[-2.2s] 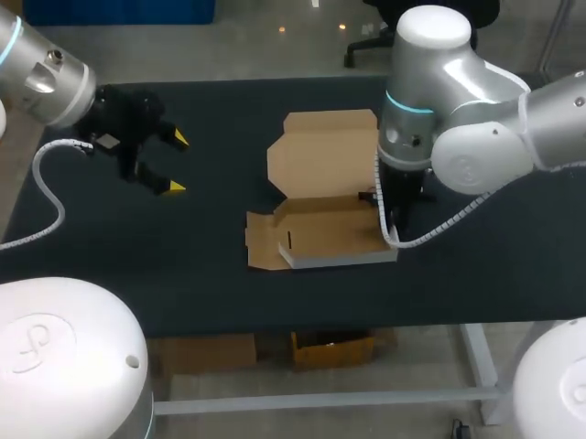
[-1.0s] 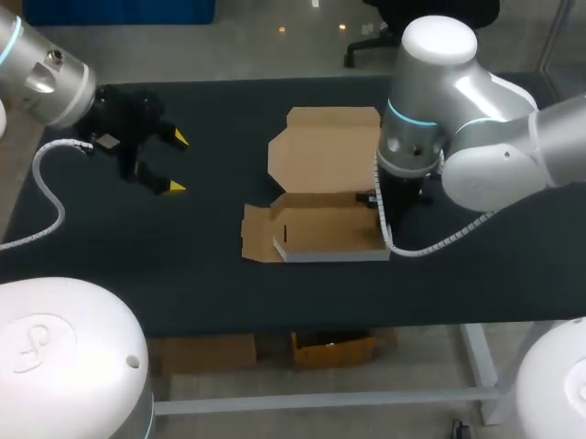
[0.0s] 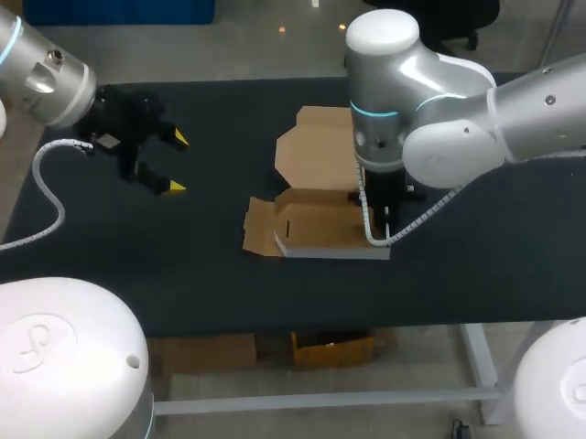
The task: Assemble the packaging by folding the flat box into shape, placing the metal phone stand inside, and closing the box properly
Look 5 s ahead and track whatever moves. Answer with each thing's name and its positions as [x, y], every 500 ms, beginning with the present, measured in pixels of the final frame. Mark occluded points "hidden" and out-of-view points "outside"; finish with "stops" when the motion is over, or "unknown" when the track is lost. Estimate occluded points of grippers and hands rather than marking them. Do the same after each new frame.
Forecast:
robot's left gripper: [178, 163] [178, 163] [178, 163] [178, 163] [178, 163] [178, 163] [178, 163] [178, 163] [178, 163] [184, 175] [198, 195]

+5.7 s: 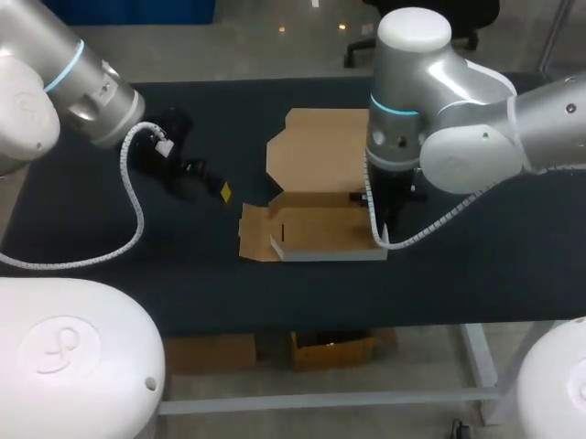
robot's left gripper: [205, 193] [214, 210] [224, 218] [227, 221] [235, 225] [242, 227] [249, 220] [257, 216] [266, 208] [274, 206] [266, 204]

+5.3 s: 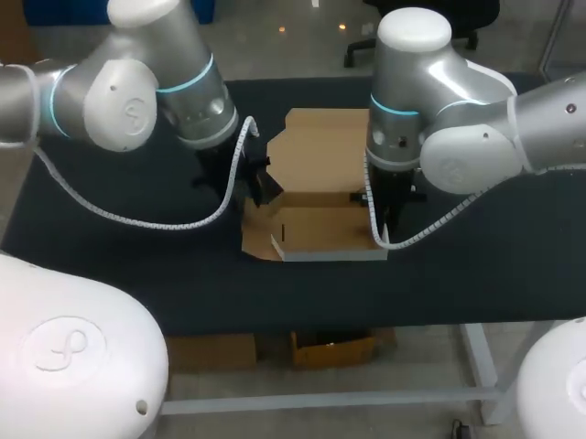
robot's left gripper: [247, 201] [221, 206] [215, 214] [221, 220] [230, 226] [242, 222] [256, 217] [270, 216] [278, 217] [284, 219] [284, 220]

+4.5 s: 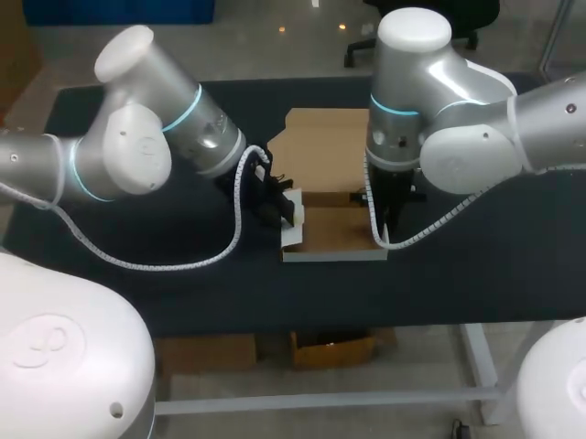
robot's left gripper: [284, 219] [284, 220] [281, 217] [283, 220] [279, 224] [279, 225] [279, 225] [277, 224] [276, 224] [273, 224] [271, 224]
robot's right gripper: [387, 229] [387, 229] [387, 229] [387, 229] [387, 229] [387, 229] [386, 226] [390, 216] [413, 211] [428, 212] [441, 227]

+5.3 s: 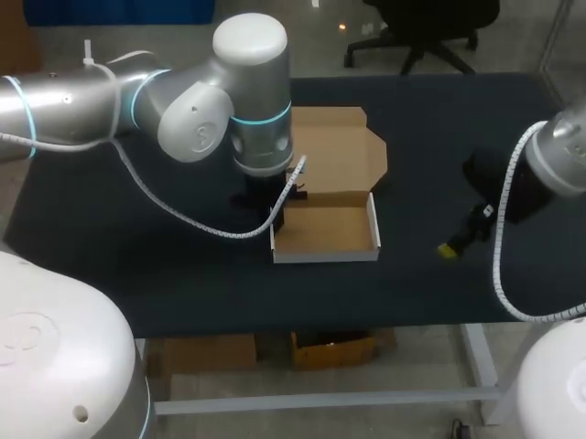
robot's left gripper: [271, 225] [269, 225] [268, 224] [268, 223] [265, 223] [265, 223] [268, 222] [267, 222] [255, 217] [216, 221] [176, 227]
robot's right gripper: [459, 232] [486, 236] [497, 238] [495, 238] [496, 238] [496, 237] [496, 237] [495, 236] [495, 233] [501, 227] [514, 216]

